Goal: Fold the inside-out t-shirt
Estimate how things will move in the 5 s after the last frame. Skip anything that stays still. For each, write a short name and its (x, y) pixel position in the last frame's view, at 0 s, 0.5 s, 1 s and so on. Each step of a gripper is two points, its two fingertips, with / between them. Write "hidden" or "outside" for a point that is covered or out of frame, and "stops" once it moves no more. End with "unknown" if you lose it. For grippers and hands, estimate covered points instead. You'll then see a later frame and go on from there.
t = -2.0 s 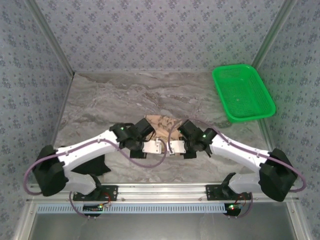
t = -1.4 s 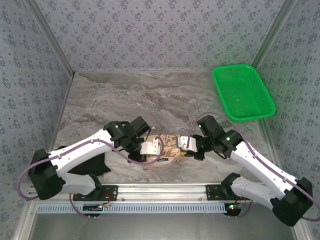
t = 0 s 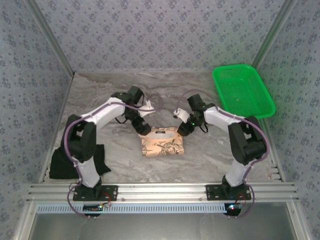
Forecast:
peach printed t-shirt: (162, 142) (162, 142) (162, 142) (163, 140) (169, 136) (176, 132) (183, 130) stops
black folded t-shirt: (78, 162) (78, 162) (78, 162) (78, 162) (80, 162) (81, 162) (81, 161) (81, 161) (83, 161) (95, 156) (124, 144)
robot's left gripper: (139, 120)/(147, 132) (130, 112)/(145, 115) (143, 138)/(157, 141) (137, 134)/(153, 137) (92, 163)/(106, 150) (99, 168)/(114, 156) (106, 160)/(121, 154) (119, 144)/(131, 136) (98, 163)/(108, 156) (109, 158)/(109, 158) (149, 142)/(153, 140)
robot's right gripper: (179, 132)/(182, 127) (187, 112)/(203, 110) (174, 143)/(179, 142) (174, 142)/(182, 140) (157, 148)/(166, 142) (164, 144)/(174, 139) (177, 137)/(188, 135) (176, 137)/(187, 135) (175, 138)/(186, 135) (174, 138)/(185, 135) (185, 130)/(199, 130)

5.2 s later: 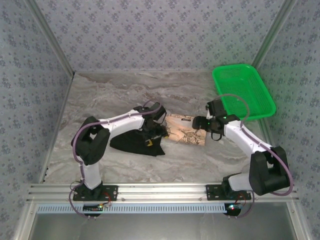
peach printed t-shirt: (186, 130) (186, 130) (186, 130) (186, 130) (185, 129) (184, 128) (178, 121) (175, 119) (157, 127) (139, 135) (134, 137)
robot's left gripper: (153, 144)/(164, 138) (162, 110)/(175, 109) (163, 119)/(174, 121) (166, 119)/(175, 121) (174, 121)/(175, 121) (168, 116)/(169, 116) (165, 111)/(166, 111) (163, 104)/(163, 105) (132, 117)/(132, 117) (120, 126)/(120, 126) (105, 111)/(120, 109)
robot's right gripper: (195, 125)/(209, 127) (202, 125)/(213, 127) (201, 124)/(210, 126) (198, 122)/(204, 124) (199, 124)/(201, 124) (199, 122)/(200, 122) (193, 120)/(193, 120) (191, 112)/(192, 112) (165, 125)/(166, 125) (151, 129)/(152, 129) (153, 123)/(161, 123)

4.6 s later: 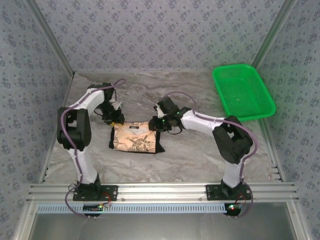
peach printed t-shirt: (134, 137) (134, 137) (135, 137) (135, 137) (134, 138) (118, 146) (101, 154) stops
black folded t-shirt: (136, 138) (136, 138) (136, 138) (136, 138) (135, 138) (119, 146) (102, 155) stops
robot's left gripper: (118, 126)/(122, 126) (105, 112)/(119, 108) (119, 135)/(132, 130) (118, 132)/(132, 128) (98, 109)/(115, 104) (92, 114)/(109, 108) (82, 115)/(100, 107) (84, 111)/(103, 106) (93, 118)/(110, 118) (89, 116)/(106, 114) (89, 115)/(107, 114)
robot's right gripper: (150, 128)/(153, 128) (150, 123)/(157, 122) (139, 136)/(143, 135) (143, 139)/(149, 136) (149, 135)/(156, 128) (130, 145)/(135, 136) (116, 150)/(123, 140) (169, 103)/(187, 97) (211, 114)/(229, 115) stops

